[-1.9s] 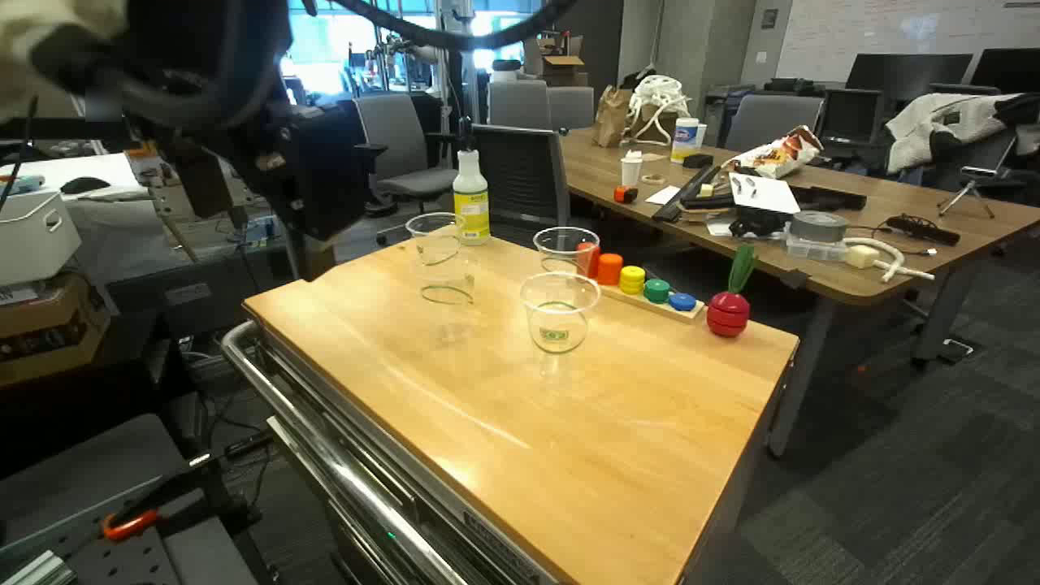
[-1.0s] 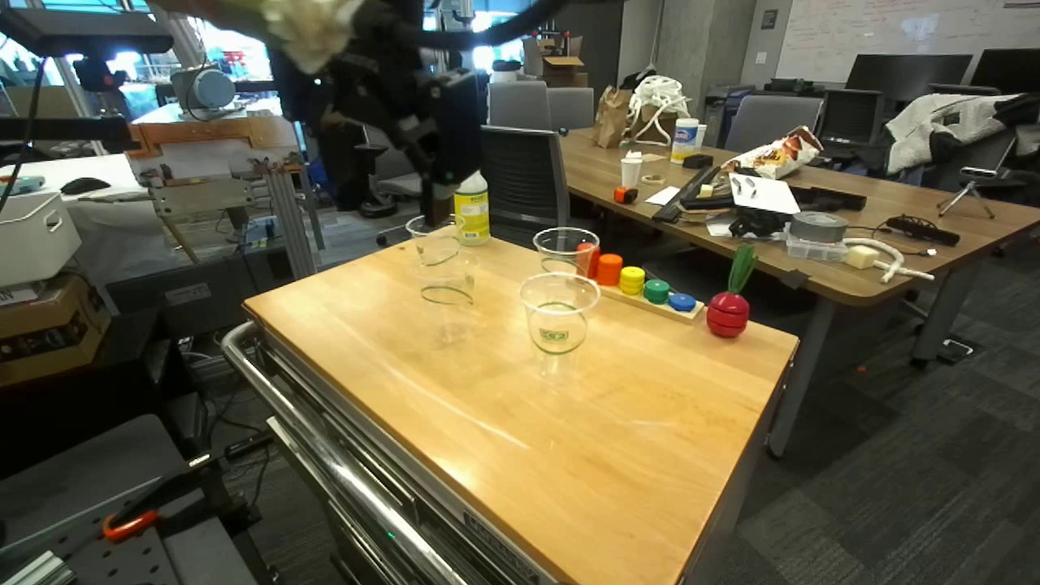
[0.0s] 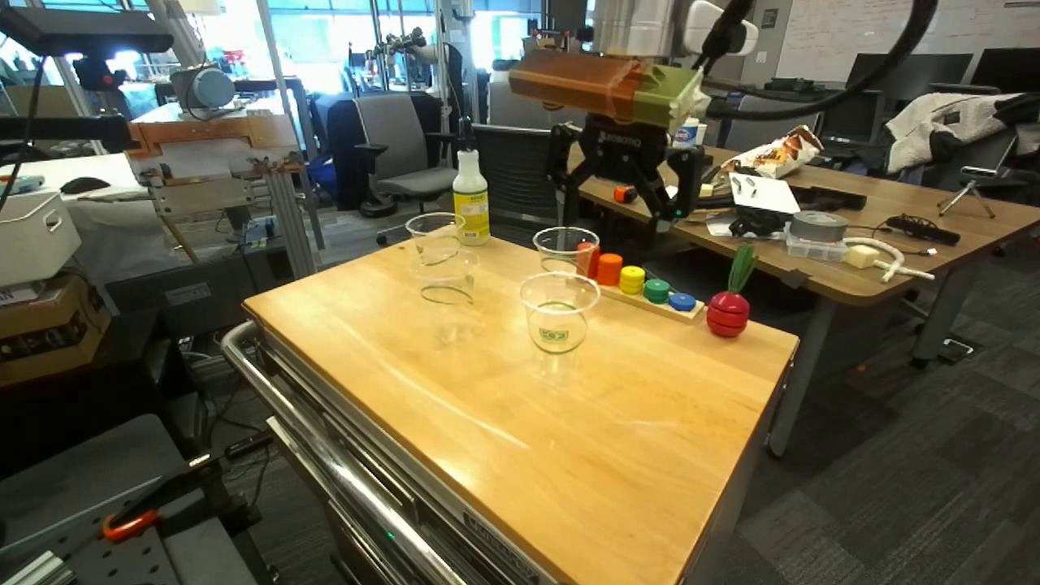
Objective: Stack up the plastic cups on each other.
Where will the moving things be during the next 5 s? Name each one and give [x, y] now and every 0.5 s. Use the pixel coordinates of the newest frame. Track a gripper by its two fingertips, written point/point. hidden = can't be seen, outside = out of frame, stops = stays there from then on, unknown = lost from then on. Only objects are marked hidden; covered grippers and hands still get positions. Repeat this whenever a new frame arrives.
clear plastic cup with green logo: [557, 325] [557, 325] [557, 325] [557, 325] [557, 325] [565, 319] [551, 245] [537, 183] [546, 188] [555, 197] [561, 205]
black two-finger robot gripper: [567, 226]/[647, 252] [560, 244]/[641, 280] [546, 270]/[626, 307] [555, 290]/[624, 319] [577, 314]/[601, 326] [588, 303]/[596, 308] [582, 216]/[590, 219] [563, 161]/[572, 165] [570, 170]/[578, 175] [577, 180]/[585, 185] [583, 187]/[591, 192]

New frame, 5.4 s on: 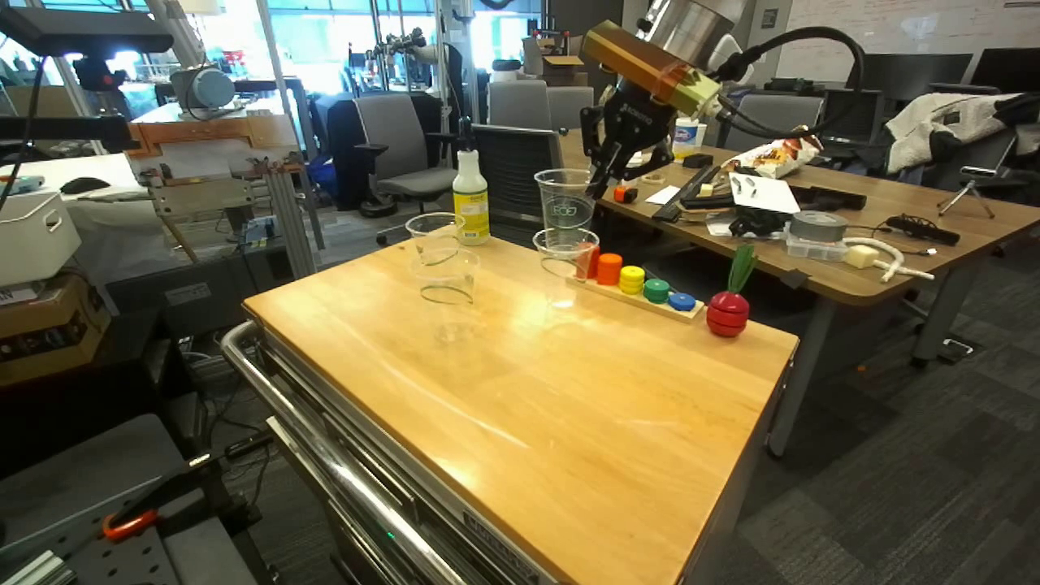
clear plastic cup with green logo: [565, 211] [566, 241] [567, 263] [567, 263] [566, 263] [570, 263] [576, 256] [567, 212] [525, 164] [464, 185] [441, 199]
clear plastic cup: [564, 268] [565, 268] [565, 268] [565, 268] [565, 268] [570, 268] [576, 261] [567, 217] [525, 169] [464, 190] [441, 204]
black two-finger robot gripper: [588, 193]/[596, 198] [578, 193]/[612, 207] [572, 198]/[627, 220] [577, 219]/[637, 247] [583, 248]/[633, 269] [593, 266]/[614, 275] [598, 255]/[607, 260] [590, 203]/[598, 207] [549, 148]/[559, 151] [492, 172]/[502, 175] [469, 187]/[479, 191]

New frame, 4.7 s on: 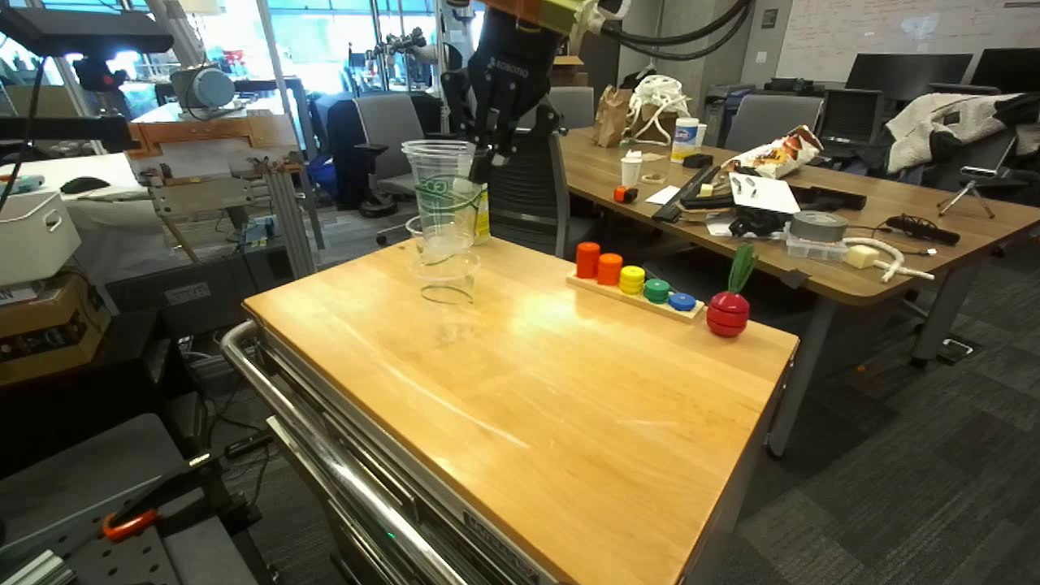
clear plastic cup with green logo: [444, 192] [440, 202] [434, 213] [435, 228] [436, 242] [444, 289] [442, 292] stops
clear plastic cup: [444, 197] [440, 207] [434, 218] [435, 232] [436, 247] [444, 294] [442, 296] stops
black two-finger robot gripper: [473, 180]/[483, 184] [468, 191]/[477, 194] [460, 205]/[470, 208] [460, 219]/[469, 223] [460, 234]/[468, 237] [448, 228]/[478, 236] [436, 203]/[502, 223] [433, 229]/[503, 252] [431, 249]/[500, 273] [435, 263]/[491, 283] [447, 276]/[475, 286]

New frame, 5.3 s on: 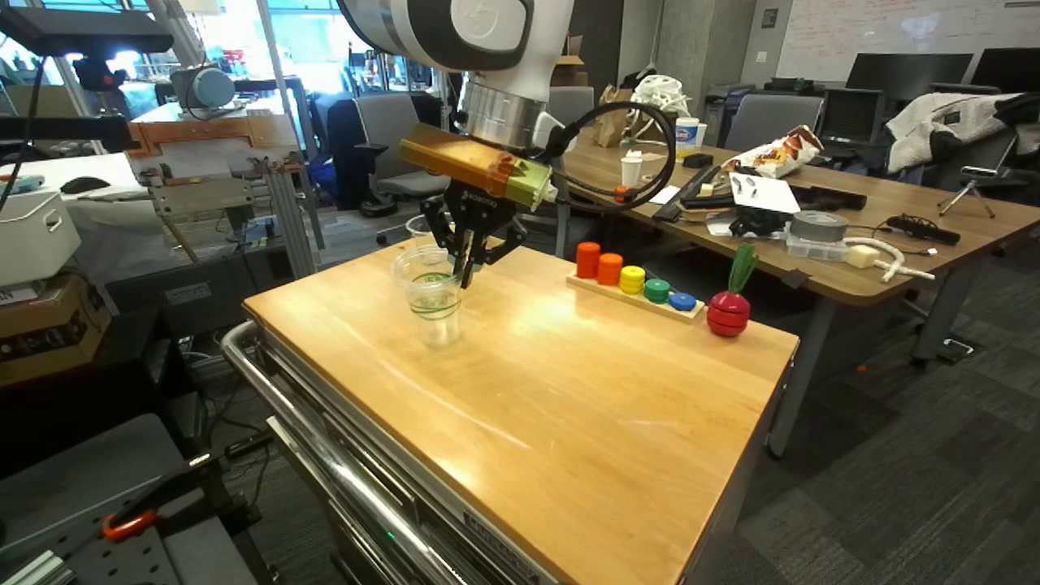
clear plastic cup with green logo: [431, 292] [434, 255] [429, 195] [428, 177] [429, 184] [424, 184] [421, 199] [430, 225] [437, 244] stops
clear plastic cup: [432, 297] [436, 260] [431, 200] [430, 182] [431, 189] [426, 189] [423, 204] [431, 229] [437, 247] stops
clear plastic cup: [434, 302] [438, 265] [433, 205] [431, 187] [433, 194] [427, 193] [425, 208] [432, 232] [437, 250] stops
black two-finger robot gripper: [455, 284]/[465, 288] [456, 242]/[465, 245] [447, 175]/[457, 177] [444, 154]/[453, 157] [446, 162]/[454, 165] [441, 163]/[449, 167] [438, 177]/[446, 180] [435, 180]/[457, 188] [442, 161]/[493, 173] [493, 138]/[563, 146] [554, 132]/[630, 140]

